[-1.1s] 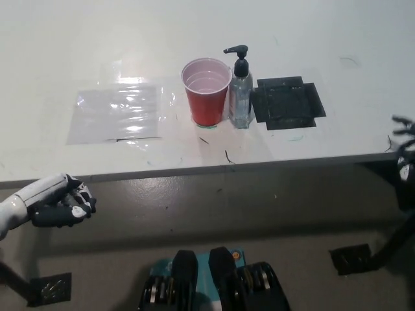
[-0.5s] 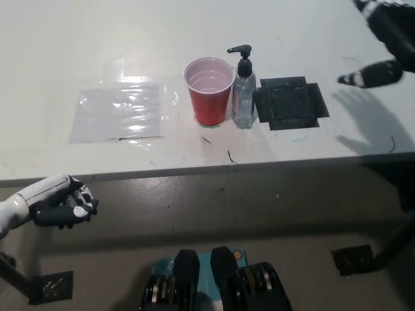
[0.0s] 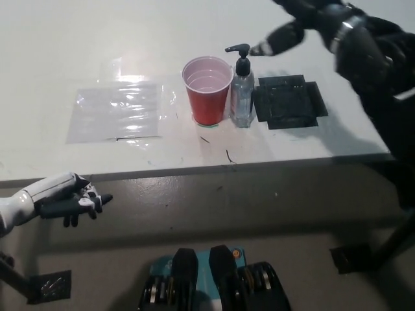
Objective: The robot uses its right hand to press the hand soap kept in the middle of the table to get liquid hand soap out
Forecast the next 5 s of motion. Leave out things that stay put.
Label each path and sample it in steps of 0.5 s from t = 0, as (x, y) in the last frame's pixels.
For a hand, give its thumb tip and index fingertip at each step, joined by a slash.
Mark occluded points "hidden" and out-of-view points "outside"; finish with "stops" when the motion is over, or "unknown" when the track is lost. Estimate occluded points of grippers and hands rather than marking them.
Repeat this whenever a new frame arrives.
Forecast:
left robot hand: (112, 196)/(100, 212) (116, 178)/(102, 209) (115, 177)/(100, 206) (114, 177)/(100, 206) (112, 175)/(99, 206) (112, 172)/(99, 204) (113, 166)/(99, 198) (113, 160)/(100, 193) (112, 152)/(99, 185) (111, 148)/(98, 181) (109, 146)/(96, 178)
right robot hand: (250, 52)/(239, 0) (198, 59)/(172, 0) (214, 72)/(184, 1) (224, 81)/(190, 8) (231, 101)/(199, 31) (233, 108)/(204, 40) (233, 109)/(204, 42) (233, 111)/(202, 47) (232, 112)/(200, 48) (230, 112)/(199, 48) (226, 114)/(194, 51)

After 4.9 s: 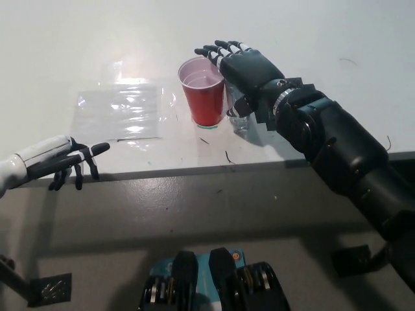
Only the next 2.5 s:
left robot hand: (110, 146)/(97, 179) (109, 147)/(95, 176) (108, 149)/(95, 180) (108, 173)/(94, 203) (107, 183)/(94, 213) (106, 188)/(92, 215)
right robot hand: (227, 113)/(195, 51) (224, 114)/(191, 52) (225, 115)/(191, 52) (229, 107)/(195, 42) (236, 69)/(210, 0) (276, 67)/(266, 0)

